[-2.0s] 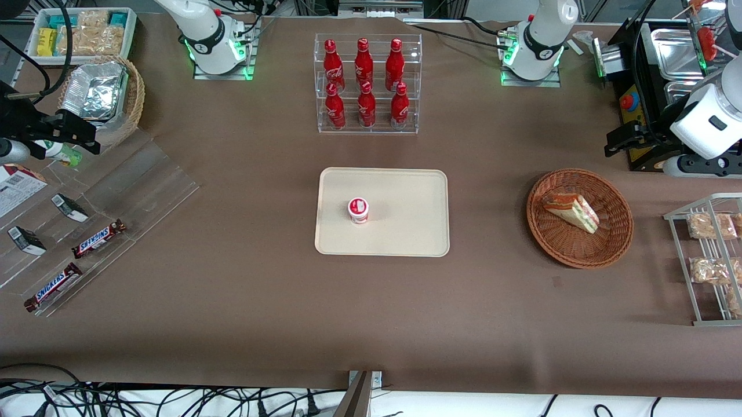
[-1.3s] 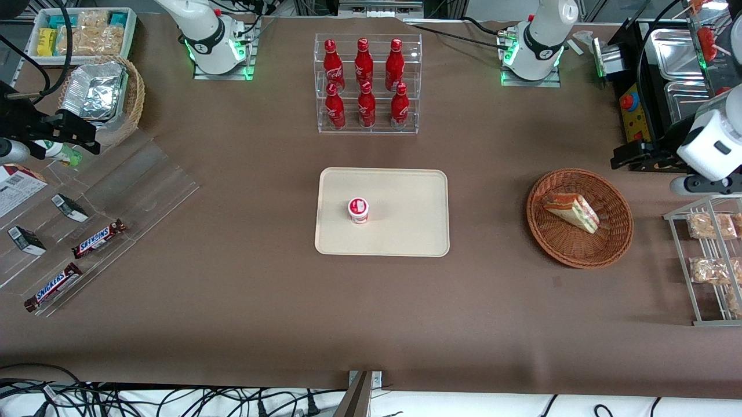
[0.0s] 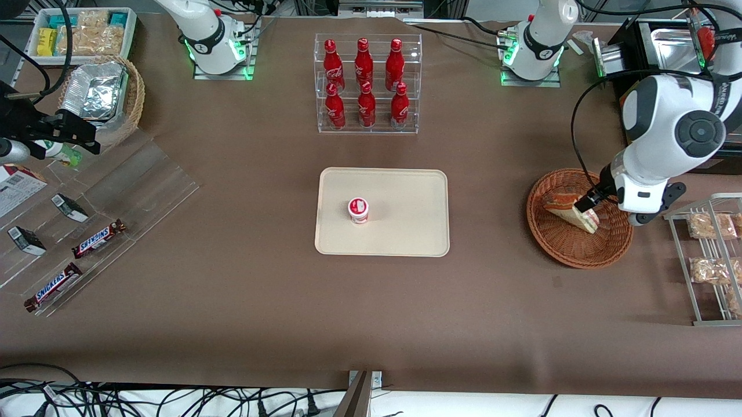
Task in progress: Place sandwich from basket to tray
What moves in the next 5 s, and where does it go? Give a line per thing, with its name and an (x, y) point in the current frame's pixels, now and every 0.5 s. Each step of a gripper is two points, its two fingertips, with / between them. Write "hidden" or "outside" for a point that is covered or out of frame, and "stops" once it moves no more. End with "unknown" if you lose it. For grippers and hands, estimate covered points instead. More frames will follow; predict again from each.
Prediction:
wrapped triangular sandwich: (573, 212) (573, 212) (573, 212) (573, 212) (573, 212) (580, 212) (596, 209) (595, 204) (547, 194) (489, 186) (450, 194)
gripper: (580, 205)/(606, 184) (577, 211)/(598, 188) (568, 218)/(584, 195) (562, 219)/(577, 197) (566, 213)/(572, 205) (573, 209)/(577, 205) (595, 206)/(600, 202) (595, 195)/(601, 192) (541, 177)/(549, 175) (481, 161)/(489, 162) (442, 170)/(450, 171)

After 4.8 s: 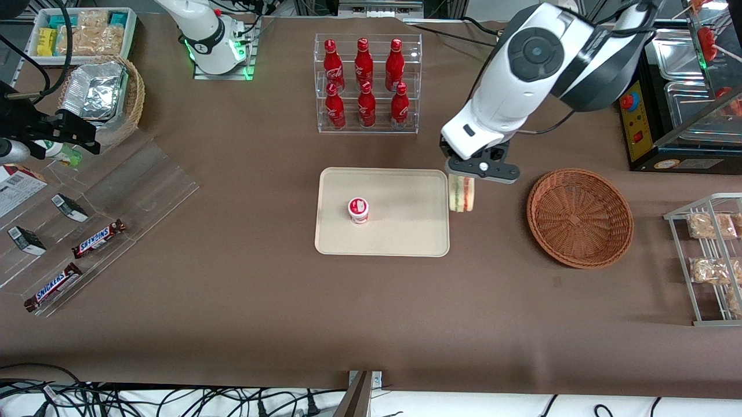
wrapped triangular sandwich: (461, 188) (434, 202) (423, 207) stops
gripper: (457, 163)/(465, 164) (431, 181)/(438, 182) (419, 191)/(426, 192) (417, 195)/(424, 197) (415, 194)/(421, 195) (412, 195)/(426, 197) (407, 200)/(440, 202) (426, 209)/(462, 207) (471, 221)/(509, 212) (509, 221)/(547, 209) (543, 210)/(583, 201)

